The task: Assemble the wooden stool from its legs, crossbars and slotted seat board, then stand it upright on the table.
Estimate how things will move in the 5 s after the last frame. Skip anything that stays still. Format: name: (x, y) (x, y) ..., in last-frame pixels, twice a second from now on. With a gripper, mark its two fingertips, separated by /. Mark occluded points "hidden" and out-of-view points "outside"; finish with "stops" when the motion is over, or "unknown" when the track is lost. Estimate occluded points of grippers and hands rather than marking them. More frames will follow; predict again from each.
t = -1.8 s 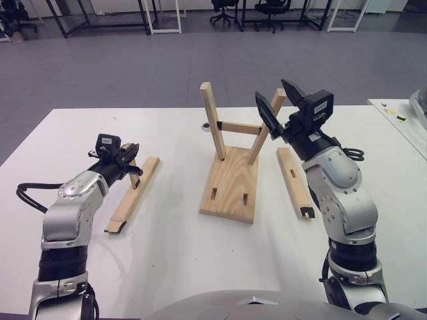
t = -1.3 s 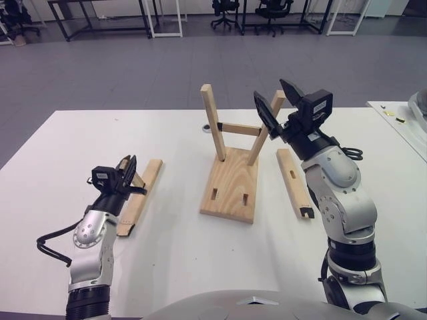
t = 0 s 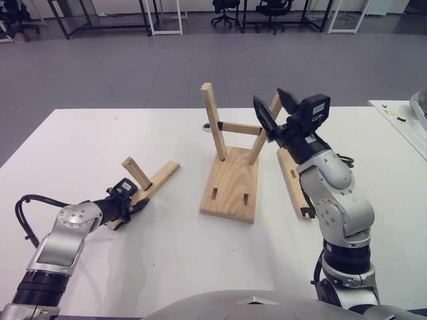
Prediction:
wooden leg with crossbar: (143, 189) (195, 93) (214, 105) (220, 116) (233, 132) (251, 153) (250, 159) (250, 165) (253, 164) (251, 165) (250, 166)
left gripper: (132, 193)/(149, 199) (189, 114)/(197, 127) (208, 128)/(215, 141) (214, 136)/(221, 149) (196, 146)/(204, 158) (161, 160)/(173, 169) (166, 158)/(177, 168) (171, 156)/(182, 167) (174, 159)/(185, 170) (176, 159)/(188, 171) (175, 161)/(188, 172)
right gripper: (254, 96)/(278, 88) (246, 91)/(255, 94) (259, 81)/(254, 95) (260, 79)/(255, 90) (258, 97)/(256, 95) (257, 128)/(262, 117) (256, 140)/(260, 126) (256, 151)/(259, 135) (261, 151)/(264, 137) (257, 157)/(262, 142) (267, 165)/(277, 149)

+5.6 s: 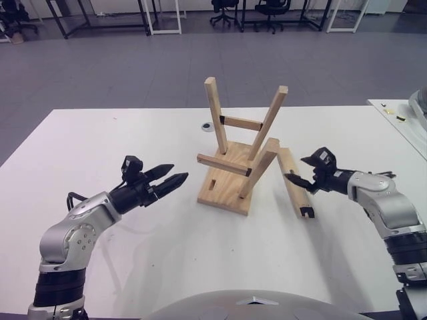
wooden leg with crossbar: (250, 167) (250, 167) (250, 167) (250, 167) (250, 167) (250, 167) (250, 167) (259, 161) (265, 158) stops
slotted wooden leg: (295, 183) (298, 183) (313, 169) (279, 132) (246, 94) (227, 66) (184, 34) (160, 26) (169, 87) (186, 139) (193, 149)
left gripper: (174, 165)/(189, 173) (173, 163)/(188, 171) (158, 145)/(175, 151) (183, 91)/(196, 97) (207, 38)/(217, 42) (193, 7)/(203, 8) (125, 0)/(139, 0) (92, 0)/(109, 0) (139, 56)/(149, 63) (186, 111)/(189, 125) (195, 123)/(196, 140)
right gripper: (284, 175)/(300, 159) (284, 180)/(304, 173) (302, 168)/(318, 164) (276, 140)/(289, 133) (250, 111)/(261, 102) (253, 81)/(261, 84) (253, 116)/(263, 106) (268, 141)/(282, 117) (283, 128)/(297, 106) (284, 119)/(296, 98) (283, 115)/(294, 94)

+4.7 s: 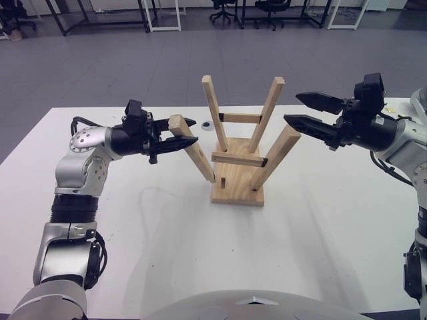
slotted wooden leg: (193, 149) (193, 150) (193, 151) (192, 152) (195, 155) (199, 156) (200, 155) (204, 155) (210, 153) (213, 154) (216, 154)
left gripper: (196, 122)/(198, 139) (193, 124)/(194, 140) (191, 126)/(191, 142) (188, 128)/(187, 143) (193, 133)/(191, 149) (200, 135)/(197, 151) (200, 135)/(198, 150) (205, 135)/(203, 150) (212, 134)/(210, 150) (217, 136)/(214, 155) (222, 139)/(218, 161)
right gripper: (284, 116)/(296, 95) (282, 115)/(294, 94) (280, 114)/(292, 92) (279, 113)/(290, 91) (278, 113)/(289, 91) (279, 115)/(290, 93) (279, 115)/(291, 93) (272, 122)/(283, 101) (262, 134)/(271, 114) (263, 135)/(270, 117) (263, 135)/(269, 119)

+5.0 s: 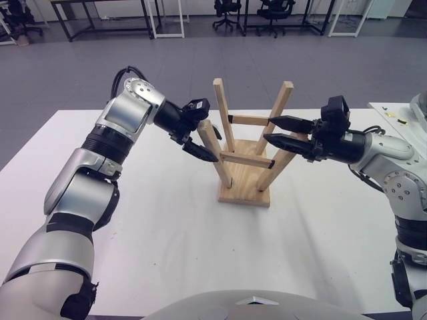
slotted wooden stool seat with two legs: (246, 152) (249, 146) (252, 142) (254, 143) (257, 143) (258, 143) (257, 141) (256, 141) (252, 143) stops
wooden leg with crossbar: (273, 160) (285, 148) (294, 140) (298, 141) (305, 140) (310, 137) (311, 133) (312, 131) (301, 125) (297, 115) (297, 115)
slotted wooden leg: (216, 154) (229, 151) (240, 149) (250, 150) (263, 150) (272, 149) (277, 148) (280, 148) (301, 144) (313, 142) (313, 142)
left gripper: (222, 139)/(218, 161) (232, 139)/(229, 166) (238, 133)/(236, 164) (238, 119)/(239, 150) (222, 122)/(225, 153) (212, 127)/(215, 158) (212, 125)/(216, 154) (211, 124)/(217, 153) (211, 124)/(217, 153) (205, 131)/(211, 159) (206, 141)/(212, 169)
right gripper: (263, 135)/(269, 119) (265, 96)/(278, 77) (265, 73)/(284, 54) (265, 74)/(283, 58) (247, 94)/(264, 79) (242, 87)/(257, 72) (252, 51)/(268, 38) (251, 106)/(264, 93) (277, 102)/(287, 89) (322, 105)/(328, 95) (339, 142)/(346, 133)

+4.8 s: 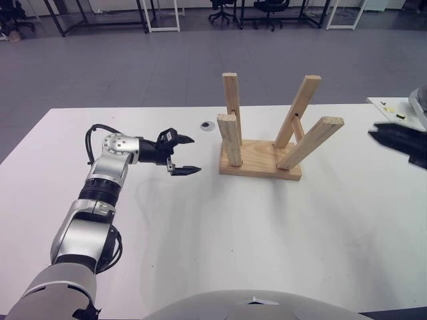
slotted wooden stool seat with two legs: (252, 143) (252, 143) (248, 142) (242, 148) (240, 160) (243, 167) (256, 169) (262, 169) stops
wooden leg with crossbar: (297, 115) (297, 115) (296, 115) (279, 122) (271, 133) (271, 144) (284, 153) (289, 157) (292, 159) (296, 163) (295, 164)
slotted wooden leg: (313, 142) (313, 142) (305, 142) (297, 122) (284, 121) (283, 122) (298, 127) (305, 129) (308, 131) (314, 134) (312, 135)
left gripper: (195, 141)/(202, 169) (222, 141)/(229, 168) (232, 144)/(240, 162) (230, 146)/(232, 157) (227, 145)/(230, 150) (221, 144)/(226, 146) (211, 143)/(216, 145) (205, 148)/(209, 159) (209, 161)/(210, 181) (223, 159)/(222, 179) (225, 157)/(227, 173)
right gripper: (368, 132)/(374, 124) (294, 156)/(306, 147) (286, 157)/(298, 151) (284, 143)/(294, 136) (278, 136)/(285, 132) (276, 135)/(282, 135) (279, 144)/(285, 150) (299, 158)/(303, 156) (324, 175)/(324, 162) (318, 198)/(319, 177) (293, 197)/(302, 183)

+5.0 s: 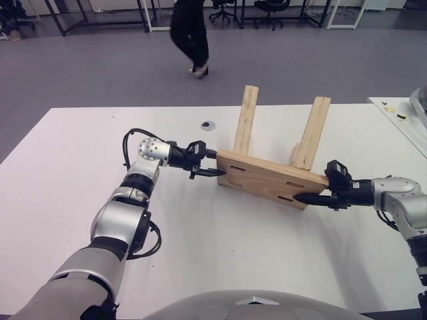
slotted wooden stool seat with two legs: (262, 171) (258, 168) (242, 123) (235, 97) (243, 94) (253, 95) (263, 96) (272, 98) (276, 99) stops
wooden leg with crossbar: (295, 164) (285, 160) (269, 145) (268, 131) (272, 130) (279, 132) (288, 135) (297, 138) (300, 139) stops
slotted wooden leg: (312, 135) (303, 129) (283, 113) (273, 102) (276, 106) (285, 110) (297, 113) (308, 116) (313, 117) stops
left gripper: (225, 157)/(227, 173) (220, 157)/(221, 169) (201, 102)/(204, 100) (196, 81)/(199, 73) (206, 86)/(209, 78) (193, 101)/(199, 92) (163, 118)/(176, 110) (134, 136)/(153, 128) (123, 143)/(144, 136) stops
right gripper: (293, 197)/(302, 183) (291, 191)/(300, 179) (278, 139)/(285, 140) (274, 89)/(278, 97) (283, 79)/(284, 89) (293, 93)/(293, 104) (302, 115)/(302, 127) (310, 137)/(311, 151) (313, 146)/(314, 161) stops

